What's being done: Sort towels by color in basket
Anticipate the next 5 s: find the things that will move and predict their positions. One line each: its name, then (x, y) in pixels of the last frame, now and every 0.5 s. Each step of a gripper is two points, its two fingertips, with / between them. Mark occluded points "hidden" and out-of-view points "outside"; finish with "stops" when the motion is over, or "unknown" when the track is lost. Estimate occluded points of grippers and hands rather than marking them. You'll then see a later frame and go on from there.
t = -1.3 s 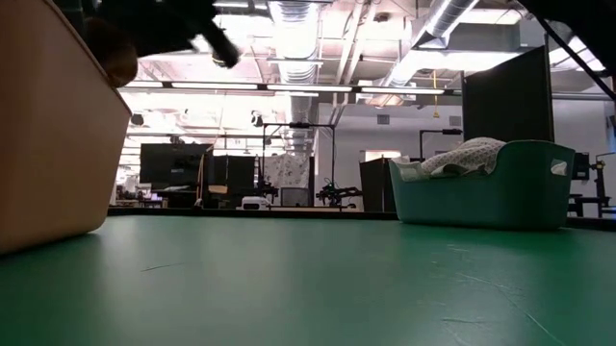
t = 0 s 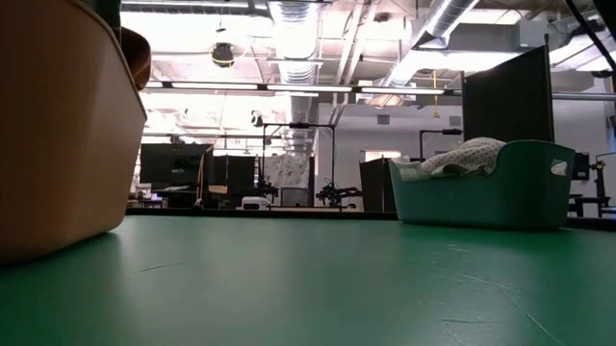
rust brown towel: (119, 63) (101, 57) (84, 51) (69, 46) (69, 46) (69, 46) (74, 48) (84, 51) (79, 50) (71, 47) (63, 45)
dark green patterned towel: (91, 19) (65, 22) (38, 25) (17, 27) (17, 27) (17, 27) (20, 27) (25, 27) (22, 26) (17, 24) (12, 22)
robot's left gripper: (77, 27)/outside (72, 15)/outside outside outside outside outside outside outside outside outside outside
robot's right gripper: outside (27, 11)/(65, 43) (108, 91)/(126, 104) (205, 66)/(215, 74) (262, 16)/(270, 22) outside outside outside outside outside outside

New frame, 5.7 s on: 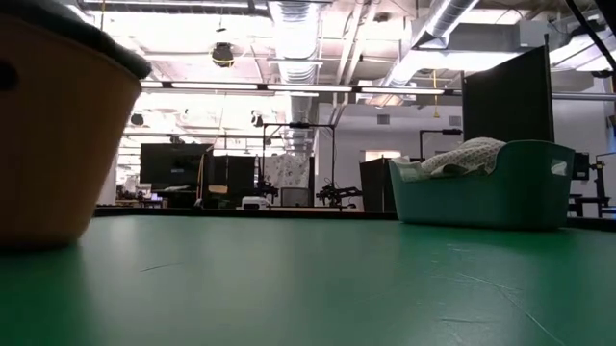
orange plastic basket: (54, 133) (48, 130) (69, 134) (90, 138) (102, 140) (104, 140) (87, 137) (77, 134) (82, 133) stops
dark green patterned towel: (77, 40) (69, 38) (106, 53) (143, 68) (170, 82) (175, 85) (130, 68) (101, 53) (111, 50) (117, 50) (117, 49)
robot's left gripper: outside outside outside outside outside outside (55, 120)/(53, 120) (80, 164)/(66, 163) (116, 159)/(30, 136) (90, 71)/outside (114, 140)/(32, 115)
robot's right gripper: outside outside (97, 21)/(113, 35) (99, 23)/(114, 36) (142, 27)/(155, 38) (190, 81)/(218, 100) (123, 103)/(166, 134) (111, 93)/(157, 128) (133, 81)/(175, 115) (143, 74)/(184, 107) (149, 61)/(190, 96)

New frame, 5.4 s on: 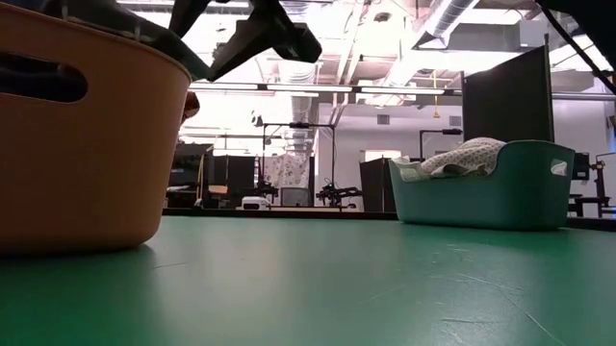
rust brown towel: (164, 106) (162, 90) (125, 50) (146, 46) (148, 46) hidden (114, 40) (112, 42) (132, 33) (139, 38) (156, 57)
robot's left gripper: (99, 120)/(14, 92) (99, 17)/outside outside outside outside outside outside outside outside outside outside
robot's right gripper: (173, 44)/(211, 79) (175, 49)/(213, 81) (185, 48)/(223, 80) outside/(201, 12) outside/(166, 10) (109, 13)/(111, 15) outside (108, 10)/(111, 13) outside (155, 29)/(159, 33) outside

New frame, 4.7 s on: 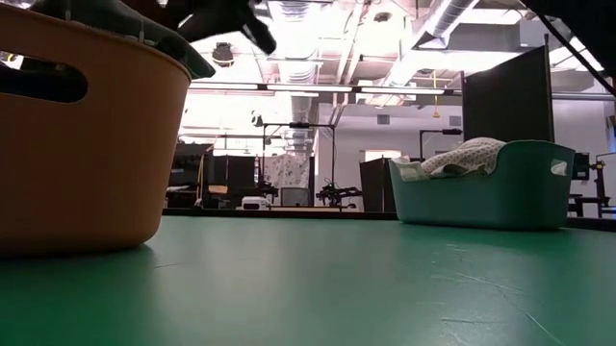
rust brown towel: (141, 42) (166, 66) (181, 70) (182, 68) (182, 67) (181, 65) (182, 65) (182, 65) (182, 65) (172, 59) (179, 80)
robot's left gripper: outside outside (115, 35)/outside outside outside outside outside outside outside outside outside
robot's right gripper: (161, 29)/(172, 41) outside/(208, 5) outside outside outside outside outside outside outside outside (149, 19)/(149, 21)

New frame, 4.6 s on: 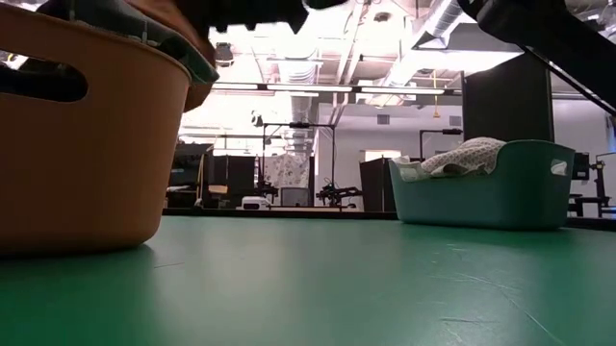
rust brown towel: (169, 58) (181, 86) (186, 97) (189, 104) (189, 106) (184, 102) (170, 88) (127, 44) hidden hidden (173, 88)
dark green patterned towel: (120, 46) (120, 46) (120, 46) (120, 46) (119, 46) (117, 45) (115, 44) (115, 44) (123, 43) (140, 30) (150, 25)
robot's left gripper: outside outside outside outside (148, 12)/outside (151, 117)/(137, 115) (126, 96)/(126, 96) outside (49, 180)/(44, 180) (73, 119)/(39, 98) (86, 70)/(56, 29)
robot's right gripper: (140, 8)/(140, 8) (149, 17)/(149, 19) (114, 11)/(116, 21) outside/(147, 11) outside/(237, 25) outside/(244, 25) outside/(245, 26) stops

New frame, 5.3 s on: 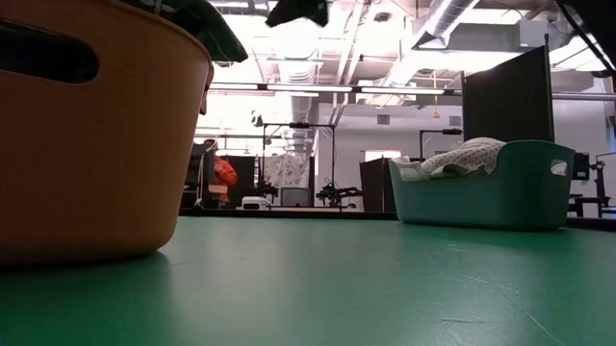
orange plastic basket: (97, 128) (97, 128) (97, 128) (97, 128) (96, 127) (88, 127) (83, 127) stops
rust brown towel: (173, 88) (173, 88) (173, 88) (173, 88) hidden (149, 90) hidden hidden hidden hidden hidden
dark green patterned towel: (150, 25) (150, 25) (150, 25) (150, 25) (149, 19) (134, 21) (126, 22) (119, 23) (116, 25) stops
robot's left gripper: (85, 39)/outside (117, 31)/outside outside (117, 84)/(112, 61) (97, 140)/(61, 125) (74, 172)/(31, 161) (2, 77)/outside outside outside (16, 72)/outside (53, 11)/outside
robot's right gripper: outside/(264, 27) outside/(292, 25) outside/(282, 4) outside/(284, 20) outside/(283, 25) (270, 1)/(283, 27) (266, 2)/(278, 26) outside/(272, 23) outside outside/(236, 17) outside

